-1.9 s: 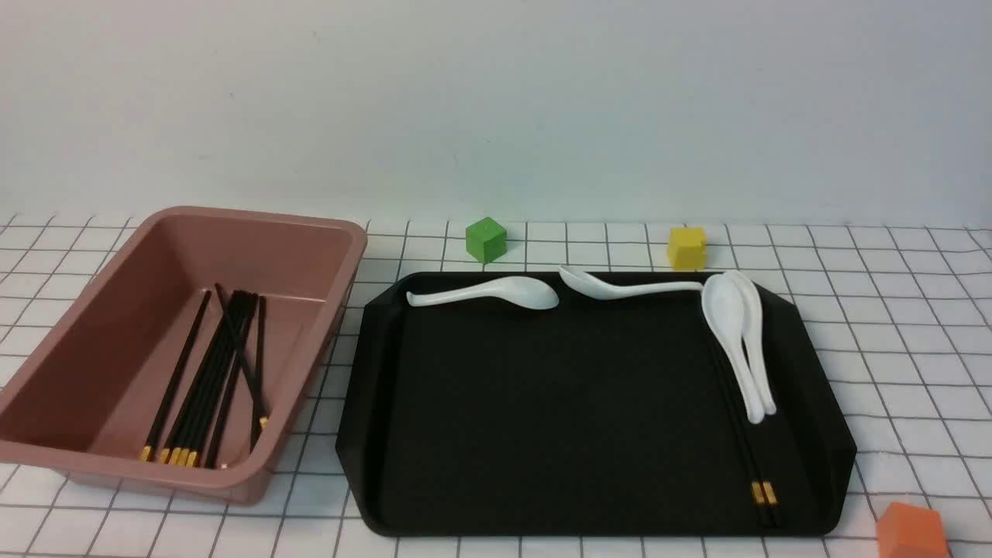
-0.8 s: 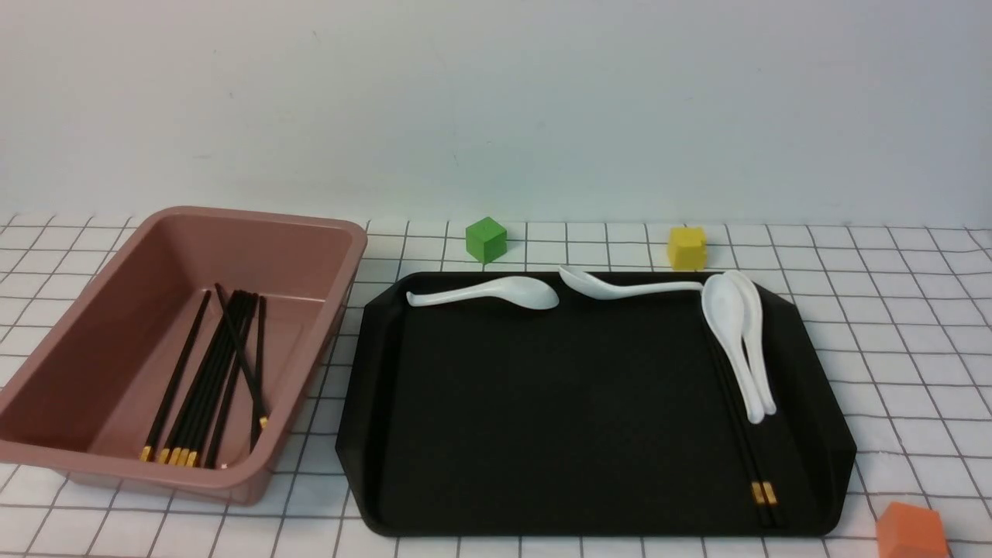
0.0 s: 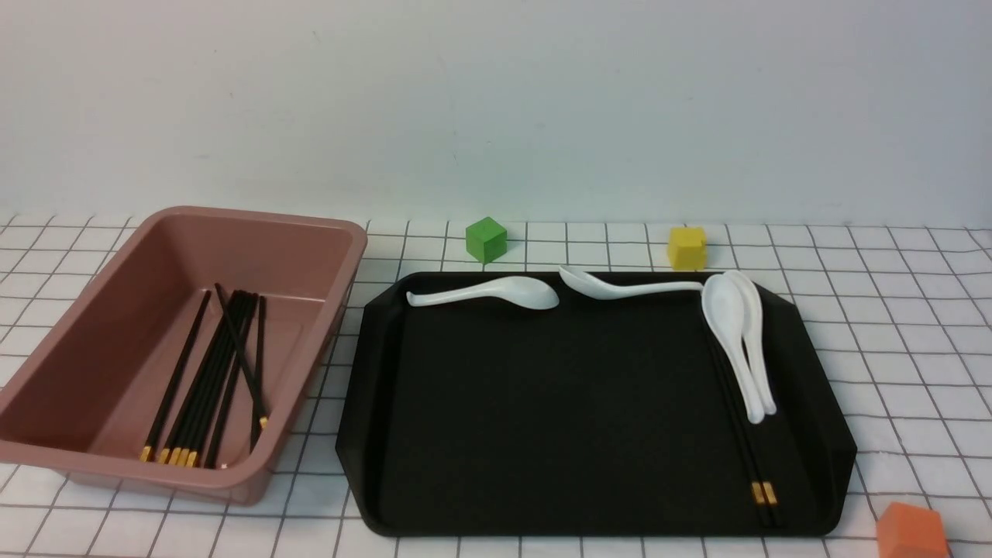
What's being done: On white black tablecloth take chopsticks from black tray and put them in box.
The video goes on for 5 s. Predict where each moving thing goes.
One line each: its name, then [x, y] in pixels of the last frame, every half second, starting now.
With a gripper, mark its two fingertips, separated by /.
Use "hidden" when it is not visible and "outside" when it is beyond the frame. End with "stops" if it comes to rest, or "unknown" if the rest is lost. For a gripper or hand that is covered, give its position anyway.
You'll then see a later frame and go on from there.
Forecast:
pair of black chopsticks with gold bands: [739, 412] [739, 412] [739, 412] [739, 412] [739, 412] [740, 411] [710, 388] [558, 276] [349, 243] [175, 305] [205, 305]
robot's right gripper: outside outside outside [860, 502]/[874, 504] [747, 468]/[784, 469] [752, 496]/[777, 496] [741, 464]/[761, 467] [657, 407]/[674, 413] [312, 300]/[332, 303] [187, 414]/[207, 412] [220, 372]/[242, 368]

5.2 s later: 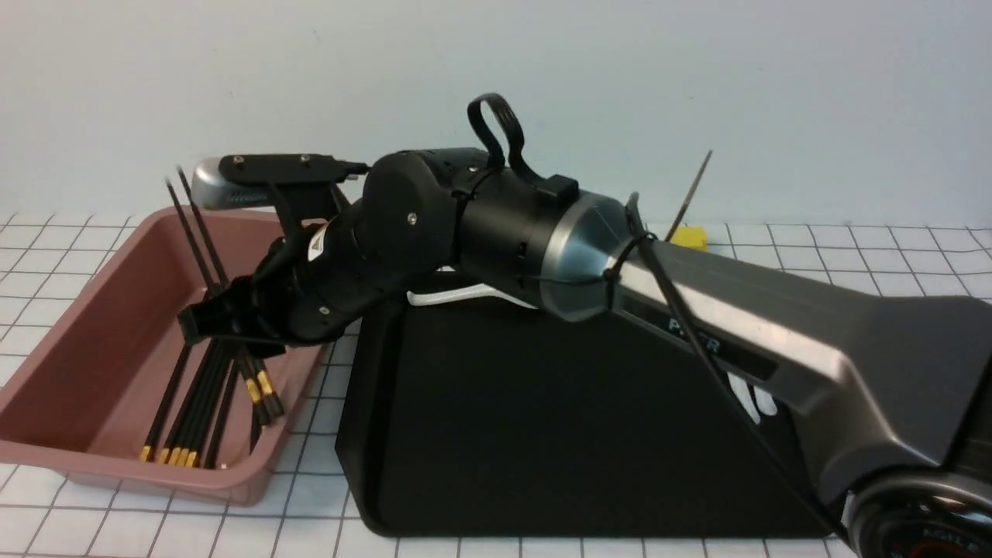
pair of black chopsticks with gold bands: [223, 298] [177, 375] stops
robot's right gripper: [225, 347]/[255, 341] [263, 326]/[290, 320] outside outside outside outside outside outside outside outside outside

